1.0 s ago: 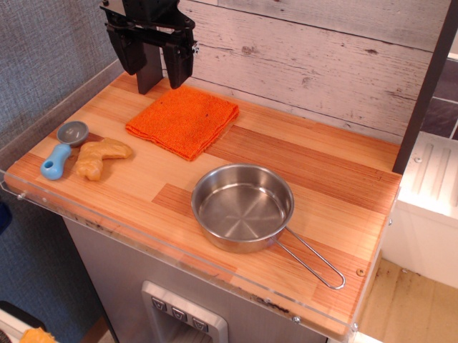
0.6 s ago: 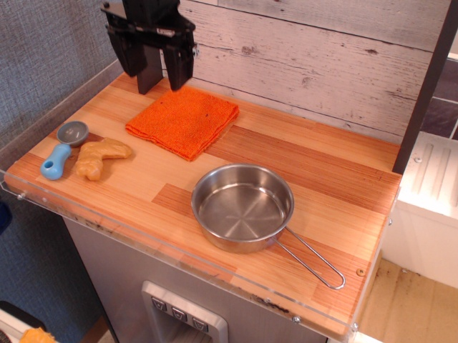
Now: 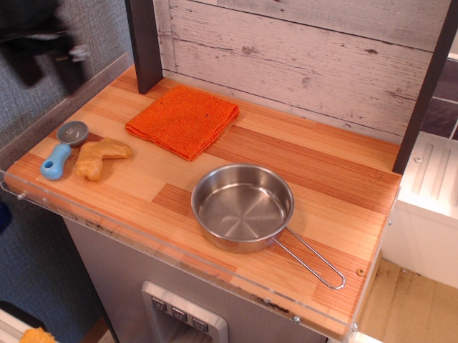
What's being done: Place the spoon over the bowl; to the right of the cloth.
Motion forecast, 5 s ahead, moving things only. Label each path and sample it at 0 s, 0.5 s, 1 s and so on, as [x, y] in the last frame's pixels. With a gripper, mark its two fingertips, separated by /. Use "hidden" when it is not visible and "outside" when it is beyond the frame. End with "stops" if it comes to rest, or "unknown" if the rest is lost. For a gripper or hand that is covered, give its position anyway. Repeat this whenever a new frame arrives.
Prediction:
gray spoon with blue handle: [64, 149] [64, 149] [64, 149] [64, 149] [64, 149] [36, 109] [138, 70] [200, 104] [263, 139] stops
black robot gripper: [31, 84]/[73, 93] [0, 116]/[38, 128] [0, 139]/[37, 155] [27, 156]/[65, 172] [43, 164]/[70, 177] [13, 123]/[41, 135] [117, 81]/[145, 93] [179, 109]/[205, 120] [241, 137]/[266, 148] [200, 107]/[240, 122] [172, 103]/[214, 119]

